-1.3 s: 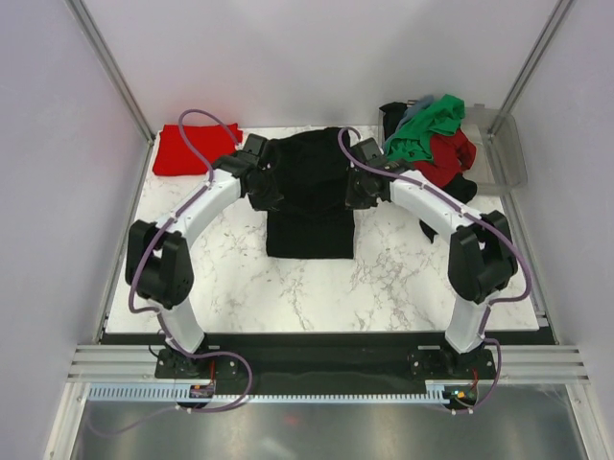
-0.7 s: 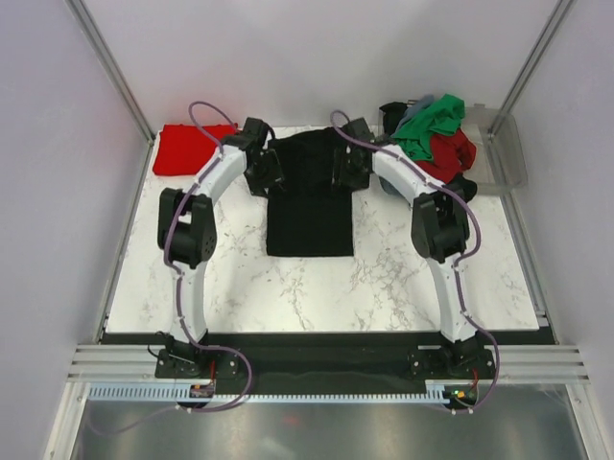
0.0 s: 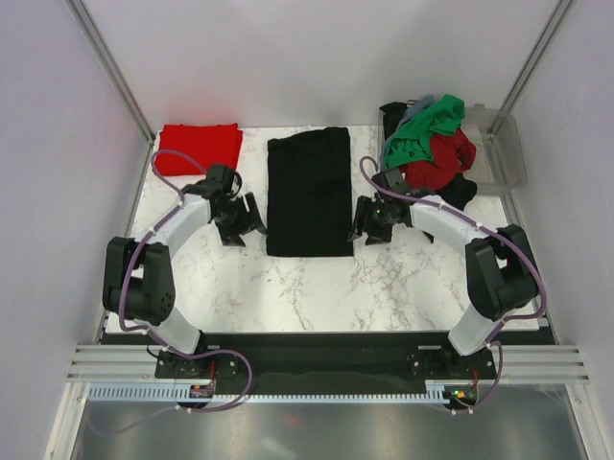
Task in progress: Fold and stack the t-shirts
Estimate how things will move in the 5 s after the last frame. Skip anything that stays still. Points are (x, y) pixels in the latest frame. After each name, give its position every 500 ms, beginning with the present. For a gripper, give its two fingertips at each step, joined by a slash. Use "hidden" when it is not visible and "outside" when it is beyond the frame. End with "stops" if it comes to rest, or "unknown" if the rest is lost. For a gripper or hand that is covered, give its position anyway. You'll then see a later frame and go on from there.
black t-shirt: (309, 194) (309, 194) (309, 194) (310, 195) (305, 227) (307, 223) (308, 220) (307, 218) (306, 217) (306, 216) (304, 212)
robot's left gripper: (246, 243)/(267, 233) (256, 258)/(274, 248) (270, 254)/(273, 253) (274, 253)/(274, 253) (267, 274)/(267, 274) (264, 235)/(264, 235) (263, 201)/(263, 201) (256, 187)/(268, 180) (241, 197)/(262, 185) (250, 214)/(271, 205) (263, 204)/(272, 200)
robot's right gripper: (349, 237)/(366, 241) (347, 255)/(360, 259) (348, 255)/(353, 256) (352, 256)/(352, 256) (348, 281)/(348, 281) (353, 226)/(353, 226) (351, 188)/(351, 188) (331, 172)/(351, 175) (352, 191)/(376, 195) (358, 250)/(387, 253) (358, 273)/(386, 274)

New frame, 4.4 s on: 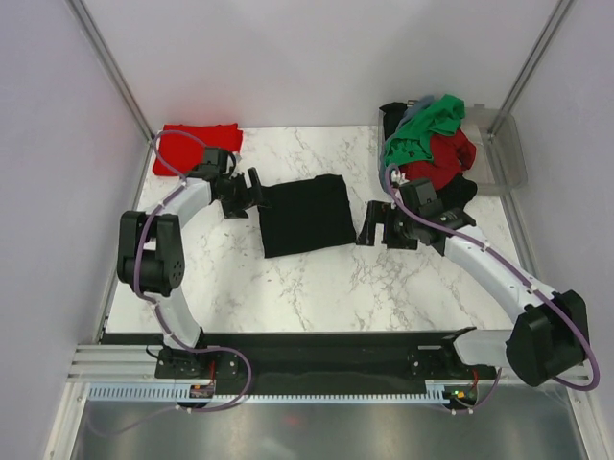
black t-shirt: (306, 217) (304, 212) (301, 209) (268, 184) (237, 147) (222, 139) (210, 137) (205, 143) stops
robot's left gripper: (249, 215)/(270, 206) (260, 206)/(273, 200) (269, 197)/(269, 197) (243, 166)/(243, 166) (222, 118)/(222, 118) (205, 108)/(205, 108) (191, 112)/(191, 112) (167, 126)/(182, 121) (159, 129)/(184, 117) (214, 156)/(242, 146) (214, 239)/(243, 234)
robot's right gripper: (358, 241)/(386, 244) (358, 268)/(386, 269) (357, 285)/(384, 285) (345, 288)/(369, 287) (330, 280)/(352, 278) (328, 279)/(350, 276) (325, 278)/(347, 275) (321, 277)/(343, 274) (321, 276)/(343, 273) (320, 282)/(344, 277) (335, 292)/(361, 288)

